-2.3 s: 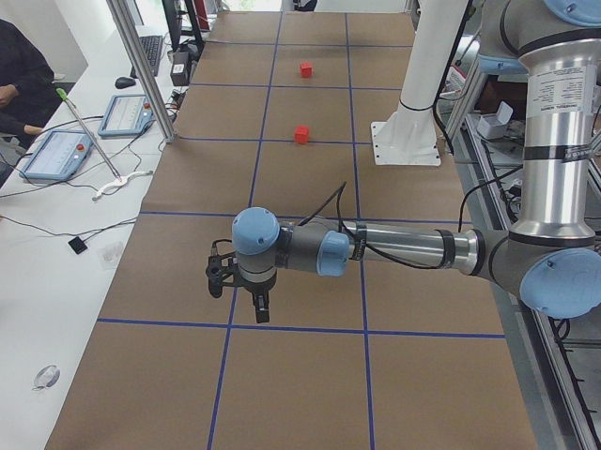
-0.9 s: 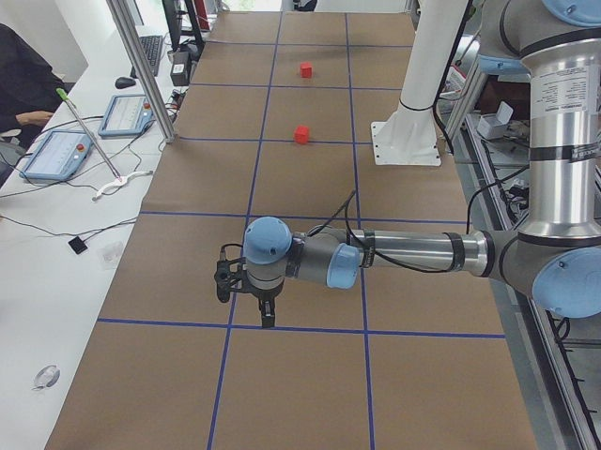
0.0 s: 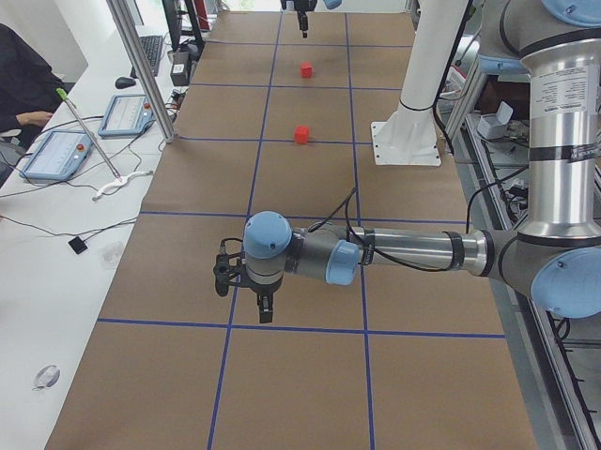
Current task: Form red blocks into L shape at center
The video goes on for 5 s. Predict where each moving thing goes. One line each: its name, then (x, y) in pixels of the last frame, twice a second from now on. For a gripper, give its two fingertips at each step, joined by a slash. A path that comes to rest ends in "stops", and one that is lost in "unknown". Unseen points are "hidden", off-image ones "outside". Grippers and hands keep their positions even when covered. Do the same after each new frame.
red block: (306, 70) (306, 70) (306, 70) (306, 70) (306, 70) (306, 70) (304, 70) (302, 70) (305, 77) (312, 91) (318, 104)
robot's left gripper: (264, 315)/(263, 281) (263, 313)/(262, 279) (262, 312)/(262, 278) (261, 312)/(262, 278) (261, 312)/(262, 278) (261, 312)/(262, 278) (260, 308)/(261, 275) (258, 300)/(260, 266) (255, 294)/(258, 261) stops
robot's right gripper: (306, 39)/(303, 32) (310, 58)/(306, 50) (311, 66)/(306, 57) (309, 71)/(304, 61) (311, 75)/(306, 66) (310, 76)/(306, 68) (309, 75)/(306, 70) (304, 73)/(302, 68) (310, 84)/(309, 80) (316, 98)/(315, 93) (325, 109)/(324, 103)

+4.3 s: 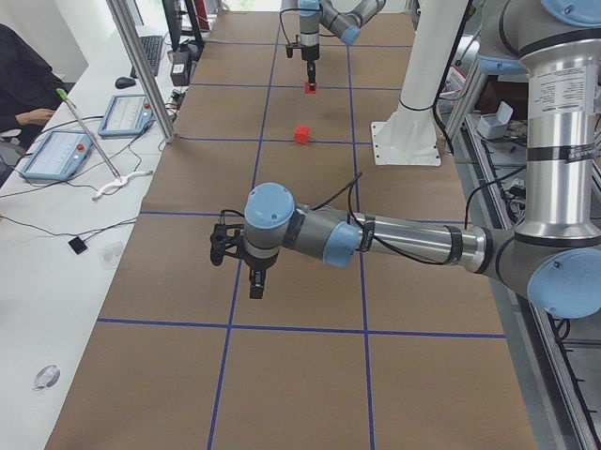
red block: (310, 86) (315, 99) (321, 111) (324, 121) (320, 126) (315, 131) (312, 134) stops
robot's right gripper: (313, 93)/(313, 88) (321, 105)/(320, 100) (329, 119)/(328, 112) (326, 130)/(325, 123) (323, 136)/(322, 128) (318, 141)/(318, 133) stops

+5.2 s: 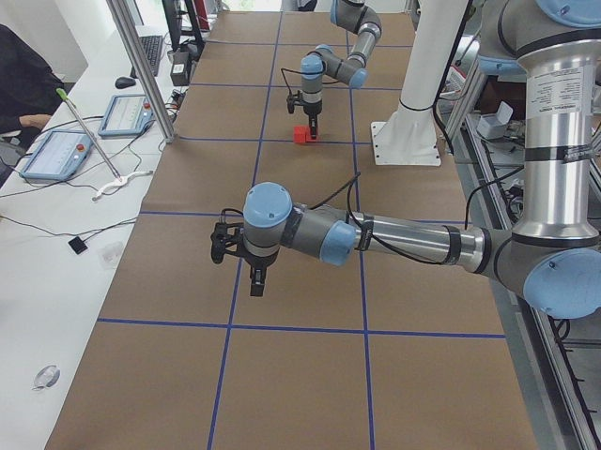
robot's left gripper: (255, 290)/(259, 257) (255, 289)/(258, 257) (255, 289)/(258, 257) (255, 289)/(258, 257) (256, 289)/(259, 256) (257, 286)/(260, 254) (258, 286)/(261, 254) (257, 285)/(260, 252) (267, 263)/(266, 233) (294, 239)/(282, 216) (320, 242)/(303, 223)
robot's right gripper: (314, 140)/(313, 133) (314, 141)/(313, 133) (314, 141)/(313, 133) (314, 141)/(313, 133) (314, 141)/(313, 133) (314, 141)/(314, 133) (314, 142)/(313, 130) (313, 138)/(312, 125) (308, 113)/(308, 102) (295, 86)/(297, 77) (286, 68)/(289, 58)

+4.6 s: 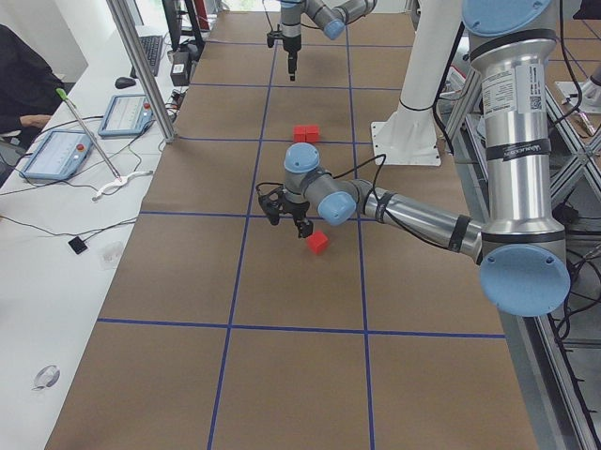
red block: (317, 242) (317, 242) (317, 242) (317, 242) (317, 242) (317, 243) (312, 222) (306, 189) (299, 156) (296, 141) (294, 137)
robot's left gripper: (299, 237)/(286, 215) (322, 244)/(305, 226) (323, 245)/(306, 227) (320, 245)/(305, 228) (323, 248)/(308, 232) (324, 251)/(310, 236) (322, 247)/(313, 237) (311, 202)/(305, 192) (299, 157)/(298, 148) (293, 146)/(298, 137) (288, 135)/(298, 130)
robot's right gripper: (294, 83)/(295, 73) (286, 66)/(288, 57) (285, 66)/(287, 56) (285, 66)/(287, 56) (285, 66)/(287, 56) (285, 66)/(287, 56) (285, 65)/(287, 55) stops

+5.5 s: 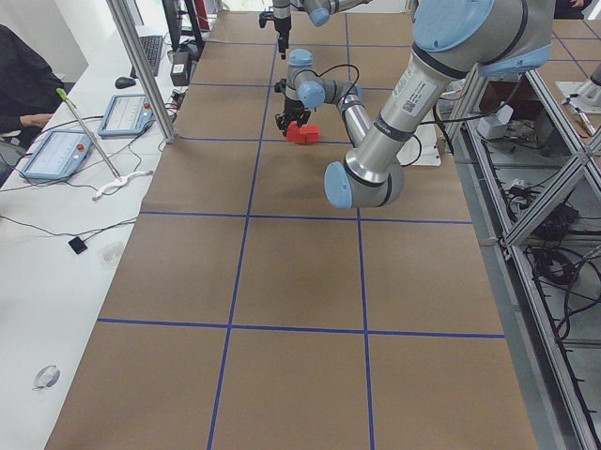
red block: (292, 132) (290, 135) (288, 137) (297, 141) (297, 134) (296, 138) stops
robot's left gripper: (285, 136)/(296, 134) (282, 135)/(294, 133) (284, 143)/(291, 138) (297, 147)/(298, 140) (301, 140)/(293, 133) (298, 145)/(287, 141) (300, 150)/(288, 148) (303, 146)/(291, 145) stops

